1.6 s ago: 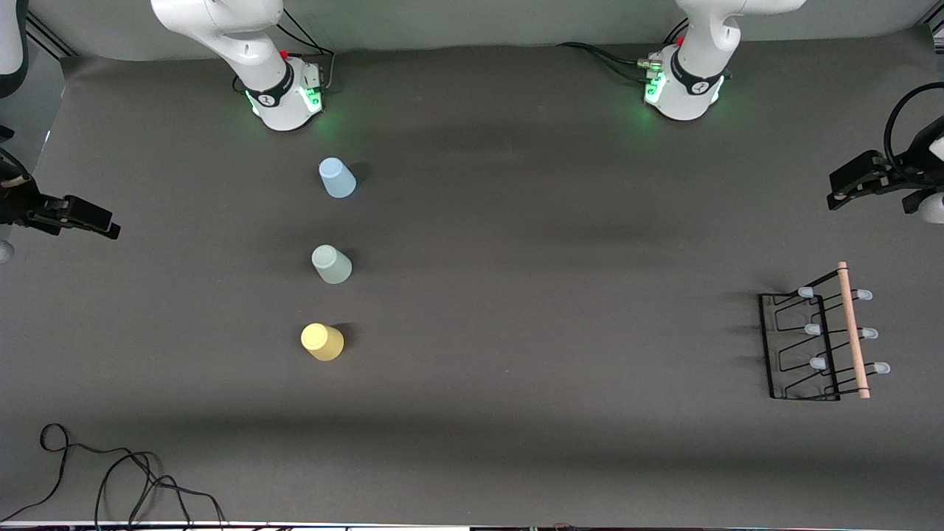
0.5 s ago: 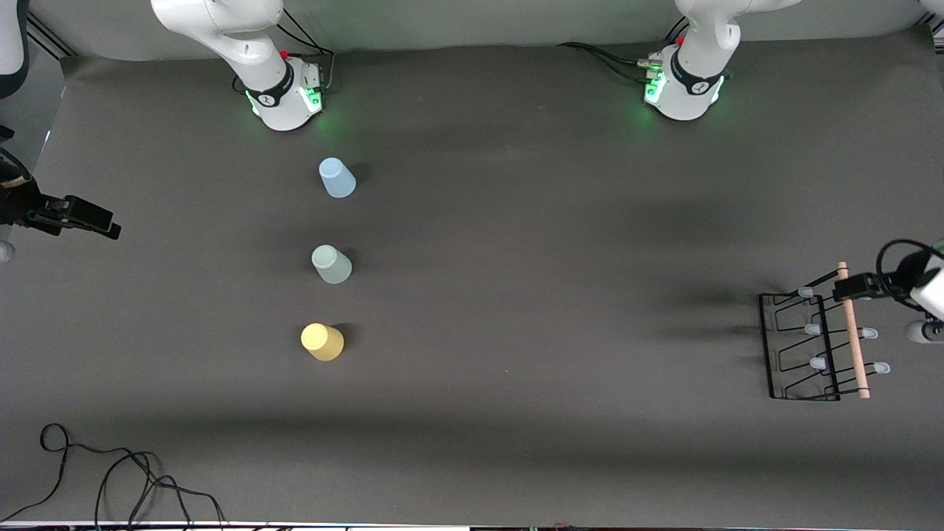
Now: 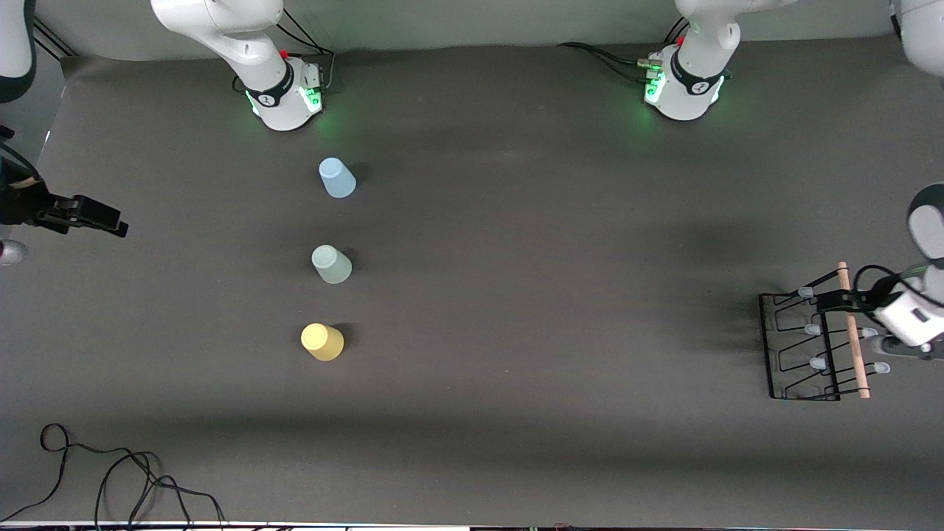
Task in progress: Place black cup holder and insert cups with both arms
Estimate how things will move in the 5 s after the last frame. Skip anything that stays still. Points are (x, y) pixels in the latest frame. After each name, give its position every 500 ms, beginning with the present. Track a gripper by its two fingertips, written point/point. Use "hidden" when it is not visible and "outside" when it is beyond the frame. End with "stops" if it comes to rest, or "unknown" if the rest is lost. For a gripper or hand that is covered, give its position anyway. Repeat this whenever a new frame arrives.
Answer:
black wire cup holder with wooden handle: (820, 338) (794, 339) (767, 341) (705, 330) (588, 298) (472, 266) (460, 267) (457, 270) stops
robot's left gripper: (822, 306)/(868, 310) (821, 308)/(833, 309) (819, 322)/(824, 322) (701, 316)/(705, 316) (563, 271)/(567, 270) (457, 234)/(461, 233) (434, 238)/(438, 237) (443, 246)/(448, 246) (430, 246)/(464, 244) (494, 230)/(545, 225) (620, 251)/(678, 247)
robot's right gripper: (71, 229)/(124, 232) (163, 228)/(211, 236) (243, 232)/(287, 243) (227, 221)/(271, 232) (228, 221)/(272, 232) (231, 219)/(276, 231) (259, 237)/(300, 246) (283, 254)/(320, 262) (303, 262)/(339, 268) (313, 258)/(345, 263) (313, 256)/(339, 261)

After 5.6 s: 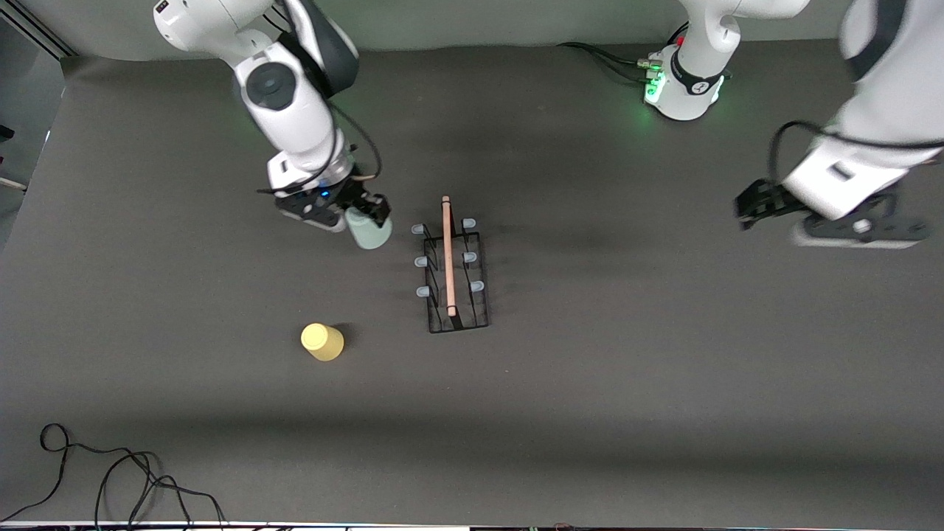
pale green cup: (369, 227) (410, 223) (422, 232) stops
yellow cup: (322, 342) (322, 342) (322, 342) (322, 342) (322, 342) (322, 342) (319, 342) (352, 321) (389, 298) (416, 284) (422, 293)
robot's left gripper: (748, 223)/(812, 225) (778, 194)/(842, 197) (780, 195)/(841, 197) (792, 198)/(853, 199) (794, 199)/(854, 199) (801, 200)/(861, 200) (798, 200)/(859, 201) (797, 201)/(858, 201) (797, 201)/(857, 202) (796, 205)/(856, 206) (790, 208)/(849, 209)
robot's right gripper: (355, 214)/(381, 223) (396, 209)/(422, 220) (406, 219)/(438, 233) (375, 243)/(412, 257) (289, 302)/(329, 313) (294, 331)/(331, 341) (303, 337)/(329, 344) (315, 318)/(342, 327) (385, 278)/(412, 291) (402, 273)/(429, 287) (394, 276)/(431, 294)

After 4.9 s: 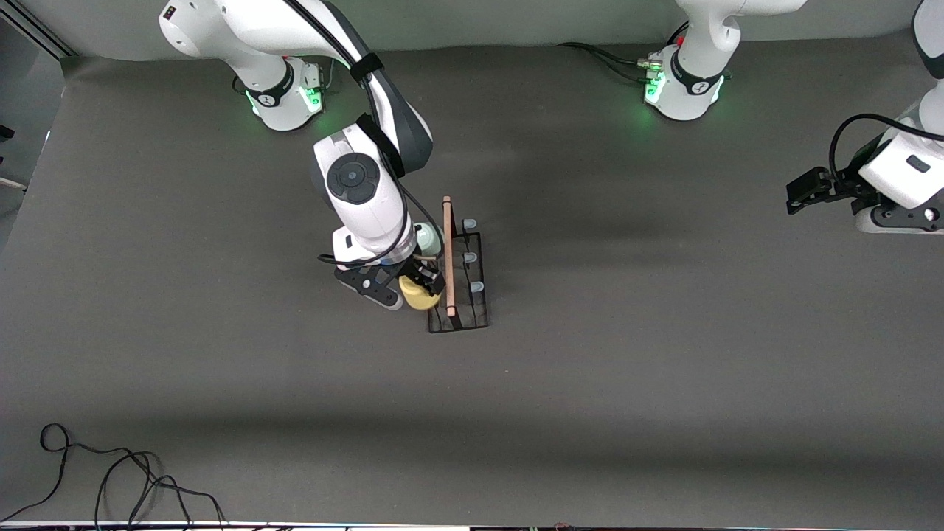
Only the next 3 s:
robot's right gripper: (402, 276)/(432, 292) (349, 282)/(391, 300) (181, 239)/(232, 251) (106, 220)/(157, 231) (112, 225)/(162, 236) (93, 232)/(144, 240) (73, 217)/(124, 224)

